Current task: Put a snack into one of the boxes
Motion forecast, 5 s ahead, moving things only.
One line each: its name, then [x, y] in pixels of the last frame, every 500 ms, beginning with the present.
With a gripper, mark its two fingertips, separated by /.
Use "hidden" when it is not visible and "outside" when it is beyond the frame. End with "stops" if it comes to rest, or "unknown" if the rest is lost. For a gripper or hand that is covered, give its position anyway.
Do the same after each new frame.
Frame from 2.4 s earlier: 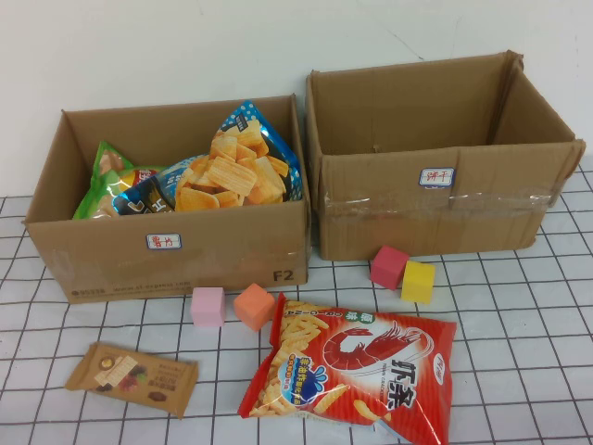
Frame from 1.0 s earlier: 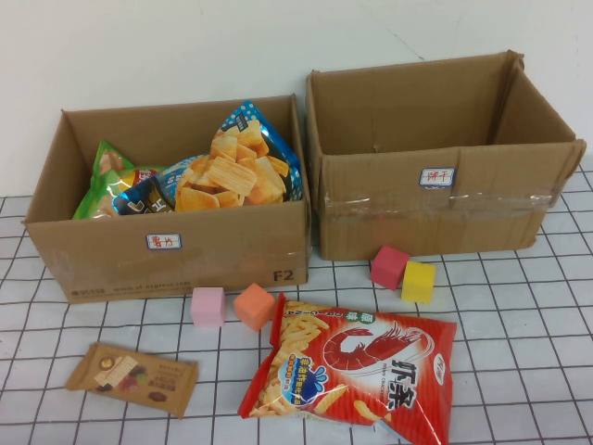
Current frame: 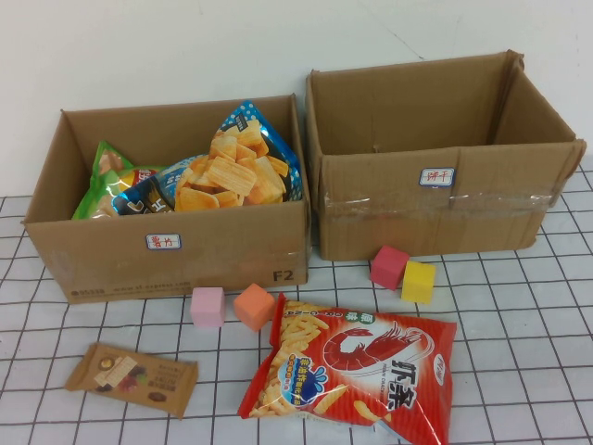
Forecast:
brown biscuit packet: [132, 379] [132, 379] [132, 379] [132, 379] [132, 379] [134, 372] [133, 374] [166, 332] [240, 234] [294, 162] [349, 90]
robot's left gripper: outside outside [88, 407]/[88, 407] [136, 346]/[140, 349] [148, 339]/[150, 400] [158, 349]/[149, 408] [161, 371]/[156, 410] [178, 329]/[182, 370] [279, 154]/[305, 190] outside [375, 45]/[412, 67]

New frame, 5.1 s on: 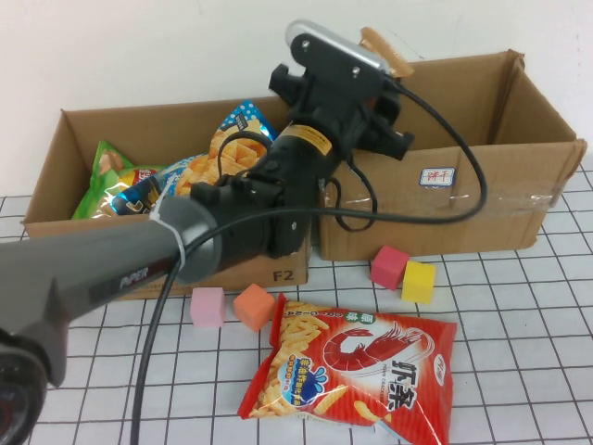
brown biscuit packet: [359, 76] [379, 112] [419, 145] hidden hidden hidden hidden hidden hidden hidden hidden
red shrimp chips bag: [353, 368] [353, 368] [353, 368] [353, 368] [353, 368] [353, 368] [353, 368] [353, 368] [346, 367] [334, 364] [326, 360]
robot's left gripper: [367, 61]/[404, 79] [362, 98]/[404, 112] [369, 119]/[375, 123] [267, 151]/[268, 151] [149, 299]/[149, 299] [74, 403]/[74, 403] [69, 424]/[70, 425] [71, 418]/[71, 419] stops
robot's right gripper: outside outside outside outside outside [504, 389]/[536, 379] [461, 411]/[486, 409] [456, 385]/[479, 384] [407, 396]/[430, 383] [372, 417]/[399, 375] [368, 440]/[394, 392]

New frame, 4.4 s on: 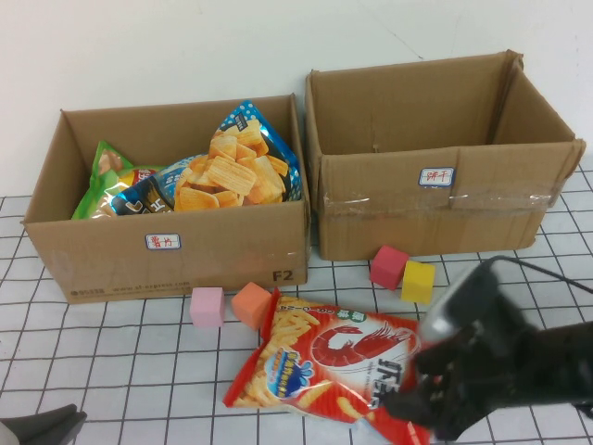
red shrimp chips bag: [336, 365] [327, 360] [322, 359] [276, 276] [230, 193] [172, 115] [134, 76] [123, 128] [128, 153] [134, 165] [137, 170]
robot's left gripper: [71, 420]/[71, 420] [71, 420]/[71, 420] [73, 421]/[73, 421] [73, 421]/[73, 421] [73, 421]/[73, 421] [73, 421]/[73, 421] [73, 421]/[73, 421] [73, 421]/[73, 421] [73, 421]/[73, 421] [76, 412]/[76, 412] [86, 416]/[86, 416]
robot's right gripper: [384, 402]/[411, 367] [368, 433]/[394, 384] [372, 428]/[390, 398] [366, 405]/[373, 393] [342, 300]/[350, 286] [242, 144]/[251, 131] [190, 100]/[199, 89] [177, 109]/[191, 91] [192, 71]/[238, 31] outside [434, 164]/[434, 164]

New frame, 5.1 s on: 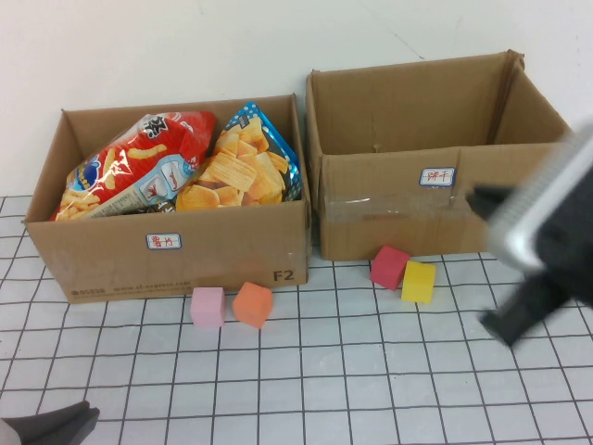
robot's left gripper: [86, 417]/[86, 417] [85, 418]/[86, 418] [84, 421]/[84, 421] [85, 420]/[85, 421] [88, 421]/[89, 421] [93, 425]/[93, 426] [93, 431]/[93, 431] [95, 420]/[95, 420] [95, 411]/[95, 411] [95, 411]/[96, 411] [36, 396]/[36, 396]
robot's right gripper: [467, 195]/[467, 195] [516, 308]/[516, 308] [516, 340]/[516, 340] outside outside outside [561, 277]/[561, 277] outside outside outside outside

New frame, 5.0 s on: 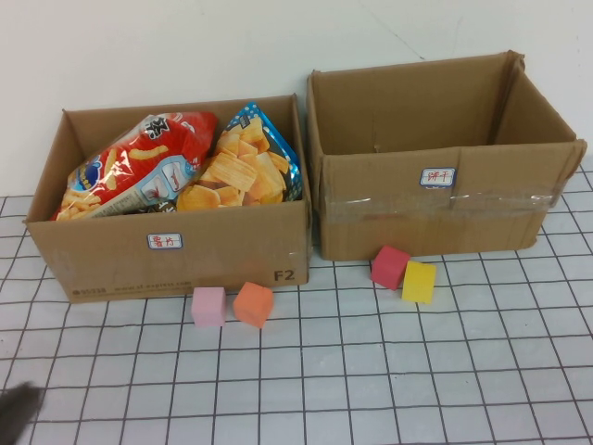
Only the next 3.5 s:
robot's left gripper: [36, 396]/[36, 396] outside outside outside stops

